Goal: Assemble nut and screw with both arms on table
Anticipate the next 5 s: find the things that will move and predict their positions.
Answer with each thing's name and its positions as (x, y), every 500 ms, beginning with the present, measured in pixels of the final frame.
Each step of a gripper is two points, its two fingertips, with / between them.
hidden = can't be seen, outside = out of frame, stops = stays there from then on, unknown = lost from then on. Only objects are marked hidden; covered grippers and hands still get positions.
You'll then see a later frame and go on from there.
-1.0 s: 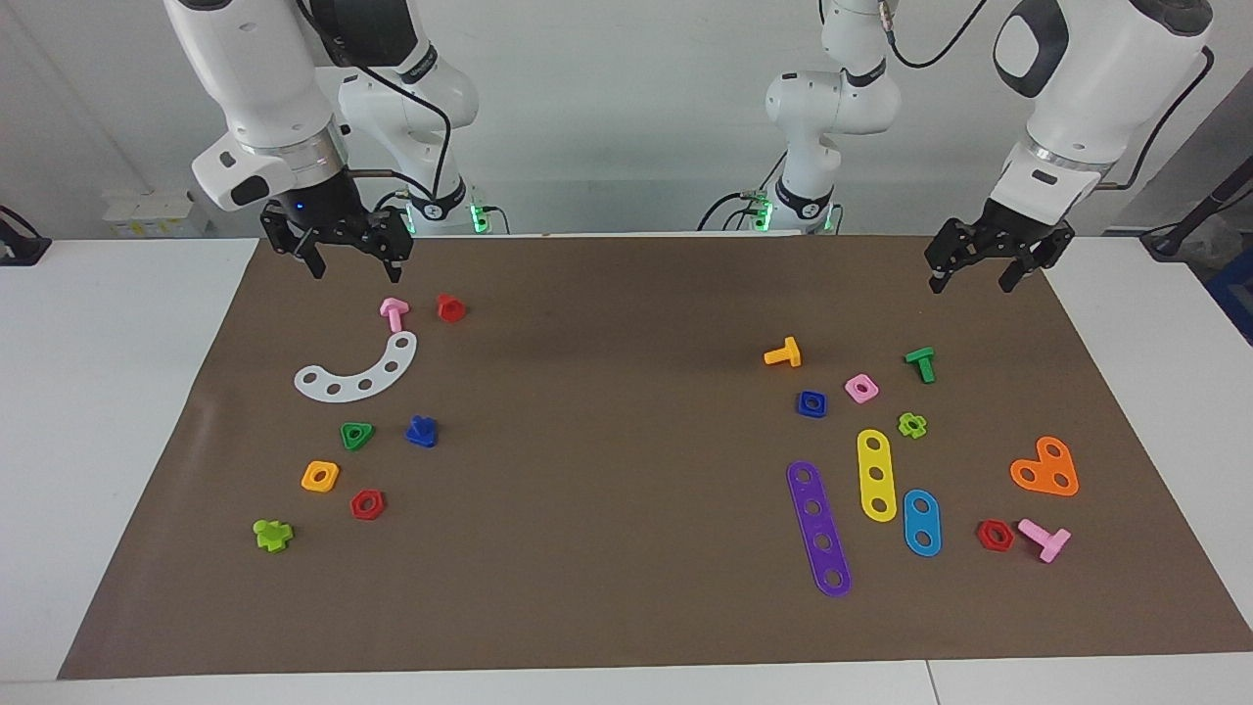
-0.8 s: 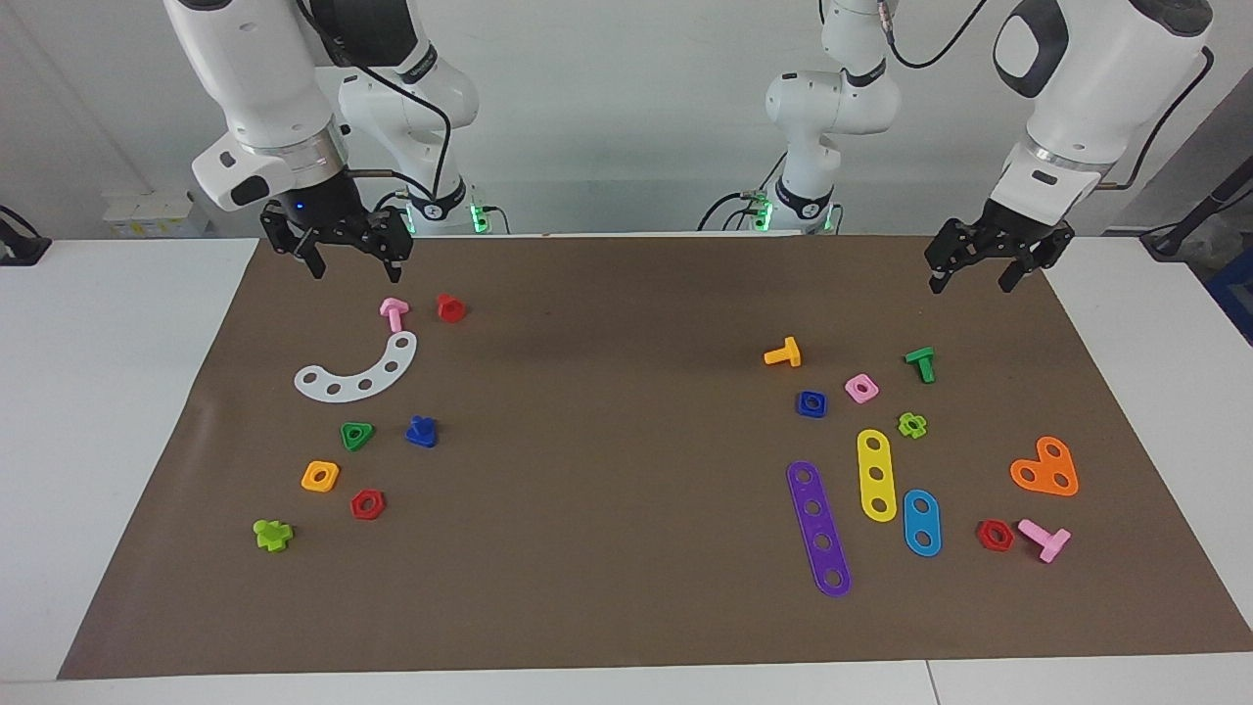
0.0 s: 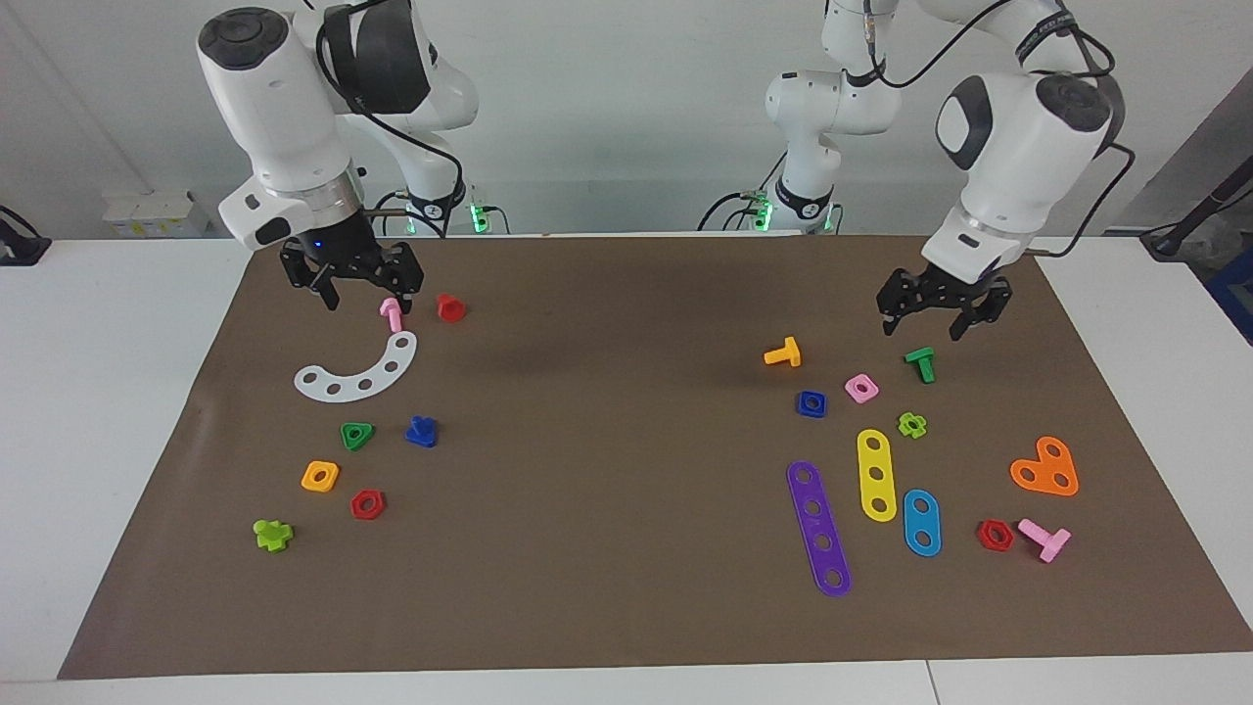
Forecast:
blue screw: (421, 431) (421, 431) (421, 431) (421, 431) (419, 432) (451, 436) (539, 425) (611, 421) (614, 418) stops
blue square nut: (811, 403) (811, 403) (811, 403) (811, 403) (812, 402) (825, 403) (842, 401) (826, 405) (758, 403) (690, 401) (623, 400)
robot's left gripper: (892, 331)/(954, 335) (822, 373)/(872, 383) (792, 396)/(839, 407) (791, 405)/(827, 415) (797, 404)/(825, 412) (815, 403)/(842, 405) (825, 404)/(852, 403) (814, 407)/(841, 405) (752, 407)/(777, 403) (658, 421)/(684, 416) (608, 408)/(634, 405)
robot's right gripper: (336, 306)/(404, 310) (361, 371)/(422, 374) (381, 416)/(435, 417) (391, 428)/(434, 428) (404, 430)/(421, 430) (448, 431)/(459, 431) (547, 419)/(558, 420) (604, 415)/(615, 417) (612, 407)/(629, 409) (562, 395)/(618, 405) (464, 366)/(524, 378)

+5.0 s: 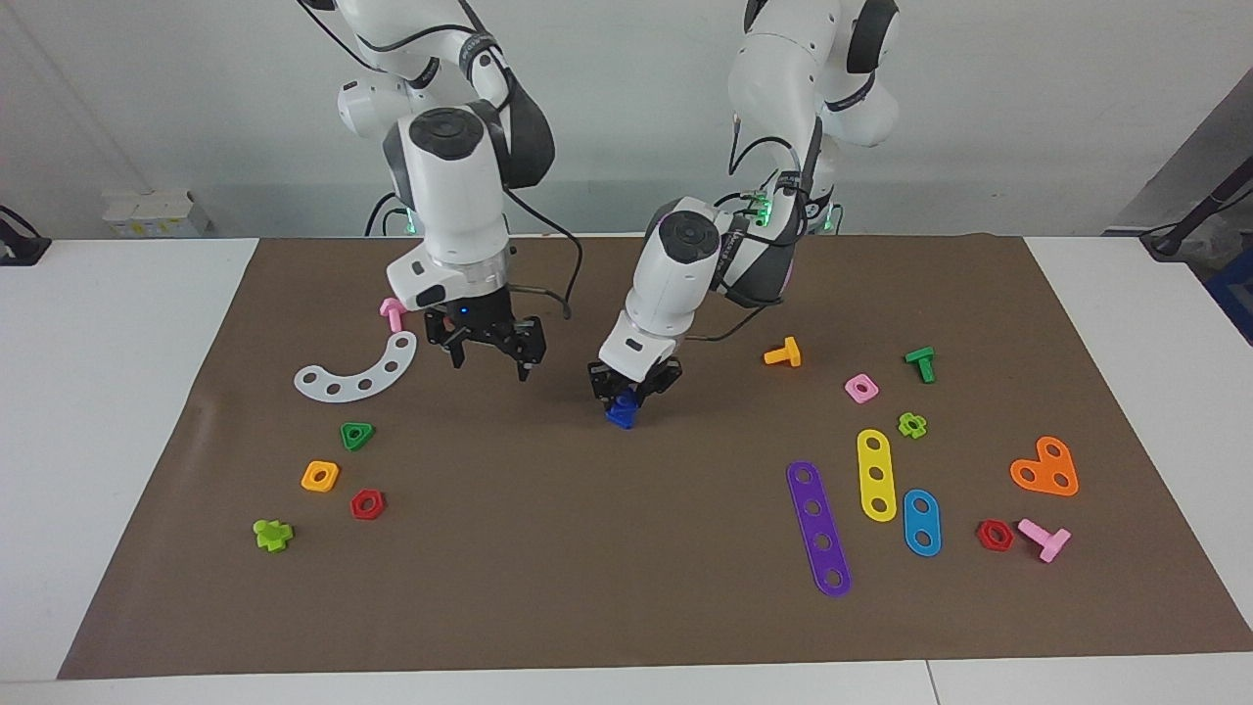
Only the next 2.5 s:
robot's left gripper: (608, 408)/(634, 405) (609, 403)/(634, 400) (607, 405)/(632, 402) (611, 407)/(661, 400) (794, 334)/(850, 327) (966, 279)/(1023, 268)
robot's right gripper: (466, 367)/(526, 379) (370, 342)/(433, 351) (331, 302)/(400, 307) (302, 293)/(374, 296) (311, 284)/(383, 285) (309, 283)/(381, 284)

